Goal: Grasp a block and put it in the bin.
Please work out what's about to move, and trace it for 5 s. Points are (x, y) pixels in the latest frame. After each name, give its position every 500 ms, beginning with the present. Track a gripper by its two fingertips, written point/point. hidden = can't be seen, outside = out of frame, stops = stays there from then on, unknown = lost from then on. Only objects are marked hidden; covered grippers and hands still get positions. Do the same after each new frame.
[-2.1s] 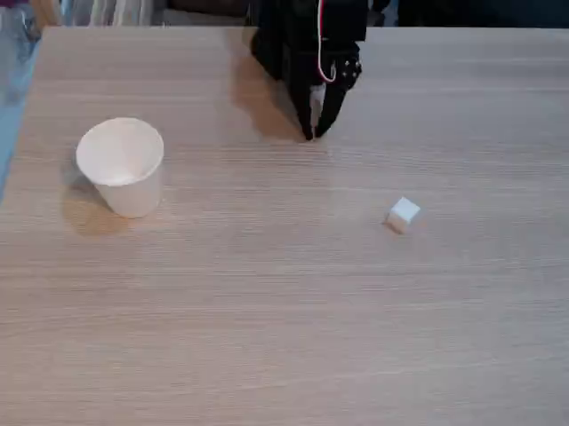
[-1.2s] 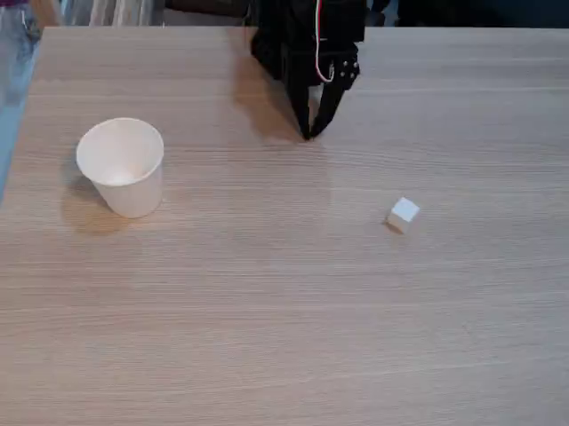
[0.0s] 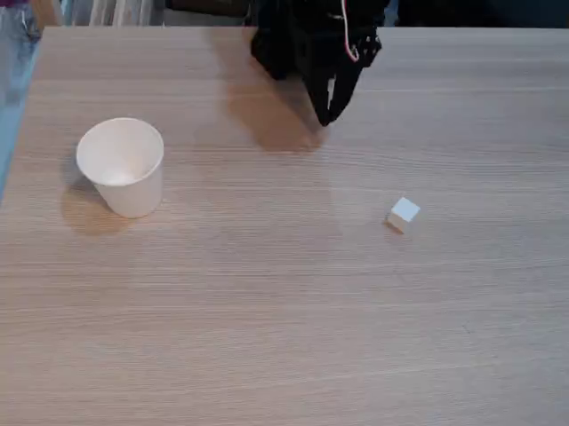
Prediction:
small white block: (403, 215) (403, 215) (403, 215) (403, 215) (403, 215) (403, 215) (403, 215) (402, 216) (401, 219) (398, 221) (343, 200)
gripper: (328, 124)/(329, 124) (338, 141)/(355, 135) (363, 143)/(390, 128) (375, 157)/(399, 140) (383, 182)/(409, 166) (388, 202)/(417, 186) (391, 217)/(421, 201) (385, 225)/(415, 210) (389, 224)/(404, 217) (383, 227)/(398, 220) (352, 212)/(369, 208)

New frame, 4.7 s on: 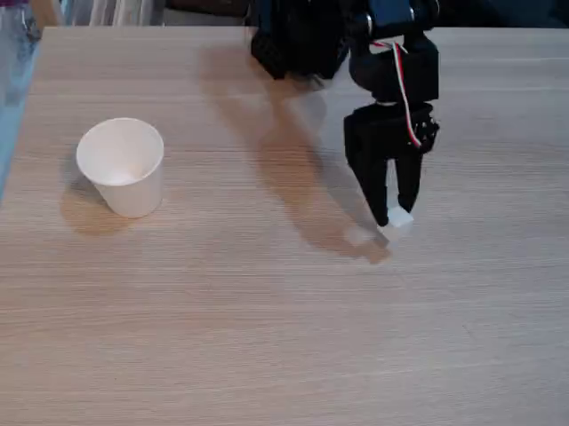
small white block: (396, 223) (308, 185) (211, 145) (142, 122) (134, 125) (127, 128) (129, 172) (130, 183) stops
gripper: (385, 227)/(400, 220) (317, 192)/(336, 191) (188, 144)/(211, 152) (129, 110)/(149, 123) (128, 120)/(147, 132) (120, 123)/(139, 135) (117, 122)/(154, 148) (115, 123)/(146, 144) (175, 142)/(176, 143) (301, 174)/(301, 174) (327, 167)/(327, 167)

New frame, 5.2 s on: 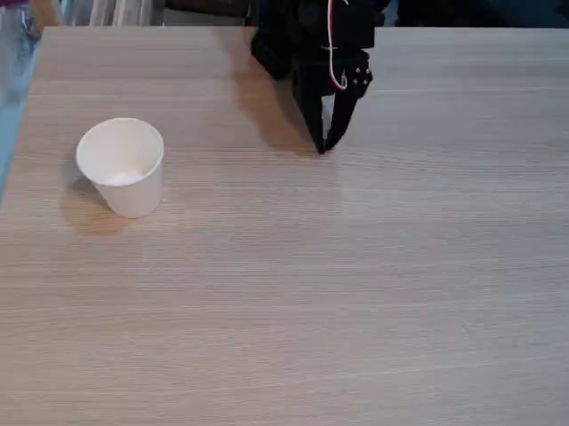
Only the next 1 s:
gripper: (325, 154)/(325, 154) (322, 139)/(322, 139) (321, 139)/(321, 139)

